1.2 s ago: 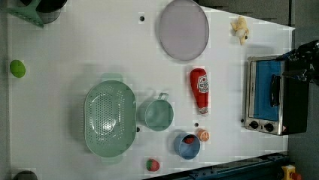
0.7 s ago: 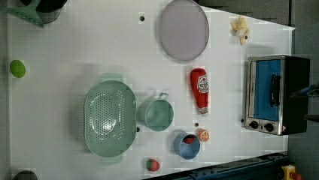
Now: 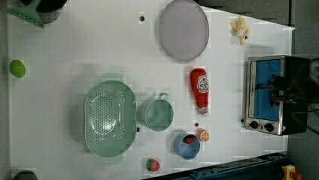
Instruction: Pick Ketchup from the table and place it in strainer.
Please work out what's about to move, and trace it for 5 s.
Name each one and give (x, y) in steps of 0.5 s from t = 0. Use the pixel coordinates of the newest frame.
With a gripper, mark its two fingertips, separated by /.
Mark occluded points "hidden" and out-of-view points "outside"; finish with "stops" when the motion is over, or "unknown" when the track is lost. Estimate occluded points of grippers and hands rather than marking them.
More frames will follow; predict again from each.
red plush ketchup bottle: (200, 90) (200, 90) (200, 90) (200, 90) (202, 90) (206, 91) (224, 90) (264, 88) (236, 93) (191, 100) (147, 106)
black robot gripper: (255, 87)/(273, 98) (230, 91)/(244, 92) (213, 93)/(227, 94) (199, 96)/(211, 96) (197, 93)/(208, 94) (201, 93)/(211, 94) (219, 92)/(230, 93) (257, 88)/(270, 90) (227, 93)/(240, 94) (183, 99)/(196, 100) (139, 105)/(152, 106)

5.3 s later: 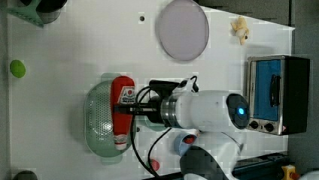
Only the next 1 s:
red plush ketchup bottle: (122, 110) (114, 114) (108, 116)

